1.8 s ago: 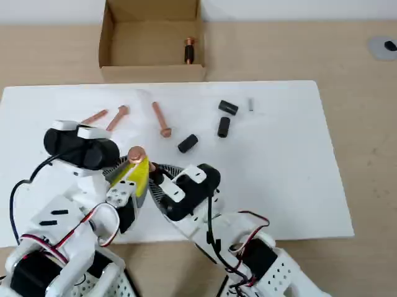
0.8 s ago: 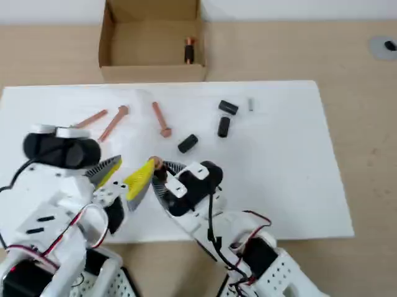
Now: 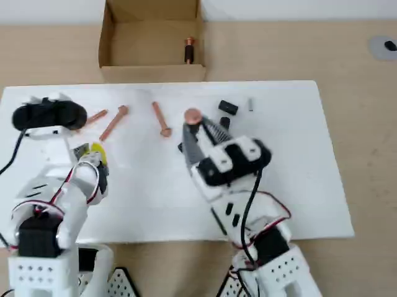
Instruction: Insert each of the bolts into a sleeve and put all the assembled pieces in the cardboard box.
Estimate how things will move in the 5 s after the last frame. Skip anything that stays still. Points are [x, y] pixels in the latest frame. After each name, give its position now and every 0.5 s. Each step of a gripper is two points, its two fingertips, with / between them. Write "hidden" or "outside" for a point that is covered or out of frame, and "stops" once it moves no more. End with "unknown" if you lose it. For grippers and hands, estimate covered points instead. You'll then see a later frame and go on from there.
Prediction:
copper bolt: [194, 124] hidden hidden hidden hidden hidden hidden hidden hidden [187, 45] [187, 45]
black sleeve: [194, 128] hidden hidden hidden hidden hidden hidden hidden hidden [192, 55] [192, 55]
copper bolt with black sleeve: [189, 51] hidden hidden hidden hidden hidden [179, 50] stops
left gripper: [89, 144]/[97, 144] [81, 145]/[88, 145] [77, 147]/[84, 147] [80, 148]/[87, 148] [85, 149]/[92, 149] [80, 138]/[92, 137] [77, 125]/[93, 123] [90, 119]/[106, 118] [104, 112]/[118, 114] [112, 109]/[126, 113] [113, 112]/[126, 116]
right gripper: [185, 124]/[201, 116] [173, 99]/[188, 92] [172, 71]/[186, 66] [183, 54]/[196, 50] [186, 57]/[200, 54] [183, 58]/[199, 54] [184, 59]/[202, 53] [204, 57]/[222, 54] [224, 56]/[242, 54] [232, 65]/[250, 63] [222, 88]/[240, 85]

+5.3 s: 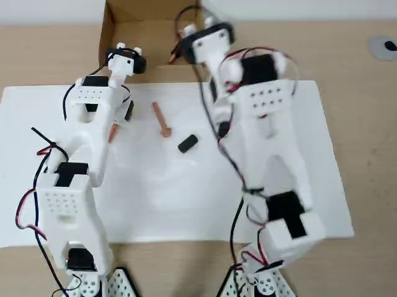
copper bolt: [116, 124] [115, 124] [115, 127] [114, 114] [109, 105] [101, 126] [96, 139] [93, 145] [91, 149] stops
left gripper: [114, 114]/[126, 118] [114, 111]/[124, 113] [115, 114]/[126, 116] [115, 103]/[126, 106] [109, 92]/[120, 94] [99, 115]/[110, 116] [92, 133]/[102, 134] [88, 143]/[99, 144] [87, 146]/[98, 146] stops
right gripper: [216, 102]/[234, 98] [200, 118]/[218, 111] [205, 119]/[223, 113] [201, 122]/[220, 115] [193, 127]/[211, 120] [184, 129]/[204, 124] [177, 133]/[198, 126] [175, 137]/[196, 130] [178, 140]/[195, 134] stops

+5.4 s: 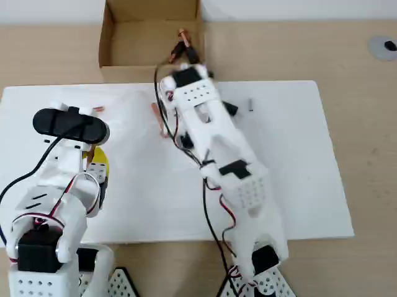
copper bolt: [91, 151] [84, 148] [74, 151] [94, 145] [115, 140] [132, 137] [135, 142] [141, 149] [150, 156] [159, 164] [176, 157]
black sleeve: [187, 139] hidden hidden hidden hidden [153, 174] [153, 175] [155, 175] [158, 173] [162, 172] [177, 162]
left gripper: [87, 147]/[98, 147] [81, 144]/[91, 144] [66, 145]/[79, 142] [87, 140]/[99, 137] [107, 135]/[120, 132] [124, 132]/[137, 130] [128, 136]/[140, 135] [133, 143]/[146, 143] [140, 154]/[154, 156] [148, 165]/[163, 169] [124, 159]/[145, 162]
right gripper: [180, 138]/[194, 132] [174, 114]/[187, 109] [165, 140]/[178, 133] [157, 153]/[170, 144] [150, 166]/[162, 156] [144, 177]/[156, 165] [145, 178]/[157, 165] [147, 177]/[159, 164] [151, 174]/[163, 161] [155, 171]/[168, 158] [167, 159]/[182, 148]

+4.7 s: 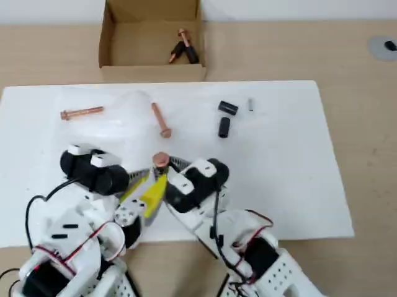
copper bolt: [163, 167] [185, 150] [195, 118] hidden hidden hidden hidden hidden hidden [180, 59] [180, 59]
black sleeve: [163, 171] [187, 155] [195, 124] hidden hidden hidden hidden hidden hidden [179, 61] [179, 61]
left gripper: [151, 169]/[166, 174] [107, 152]/[130, 154] [74, 129]/[81, 129] [79, 139]/[86, 140] [81, 141]/[88, 142] [82, 142]/[89, 142] [79, 137]/[85, 140] [70, 125]/[75, 134] [62, 113]/[64, 128] [59, 106]/[61, 124] [57, 103]/[59, 121]
right gripper: [156, 170]/[169, 157] [174, 152]/[190, 143] [185, 122]/[201, 117] [185, 103]/[199, 98] [176, 74]/[190, 69] [180, 57]/[194, 53] [186, 60]/[201, 56] [186, 64]/[201, 60] [185, 68]/[201, 64] [184, 71]/[201, 67] [185, 72]/[202, 68]

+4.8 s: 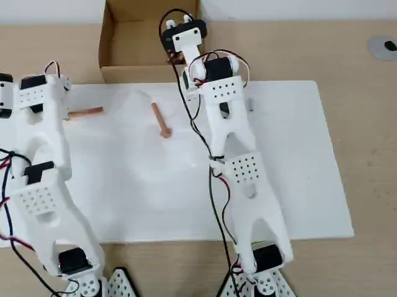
copper bolt: [82, 113] [82, 113] [82, 110] [81, 106] [81, 104] [81, 102] [81, 100] [81, 100] [81, 101] stops
left gripper: [62, 105]/[64, 123] [50, 99]/[53, 118] [57, 101]/[61, 122] [65, 102]/[69, 126] [69, 101]/[72, 123] [69, 98]/[71, 115] [69, 95]/[71, 108] [69, 95]/[70, 105] [70, 97]/[71, 106] stops
right gripper: [185, 72]/[202, 68] [185, 72]/[202, 68] [183, 74]/[200, 70] [181, 76]/[198, 71] [181, 77]/[197, 72] [181, 77]/[197, 73] [181, 78]/[197, 73] stops

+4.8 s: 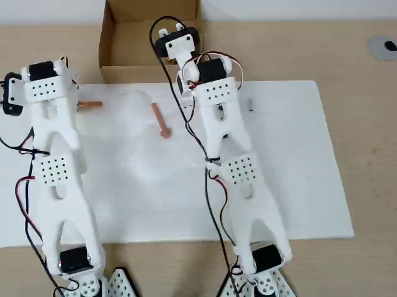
copper bolt: [81, 104] [81, 101] [81, 98] [81, 95] [92, 108] [103, 120] [109, 124] [109, 124] [109, 124] [116, 120] [127, 115]
left gripper: [71, 100]/[71, 109] [71, 96]/[71, 105] [72, 92]/[71, 101] [73, 88]/[70, 97] [83, 100]/[86, 103] [94, 113]/[101, 109] [102, 116]/[110, 111] [102, 115]/[111, 111] [102, 115]/[110, 111] [108, 111]/[117, 107] [117, 106]/[127, 102]
right gripper: [181, 80]/[197, 75] [185, 81]/[202, 76] [190, 81]/[207, 78] [194, 82]/[212, 79] [203, 88]/[221, 85] [212, 94]/[230, 92] [219, 101]/[238, 99] [219, 106]/[238, 104] [221, 107]/[237, 106] [221, 96]/[234, 95] [217, 77]/[231, 76]

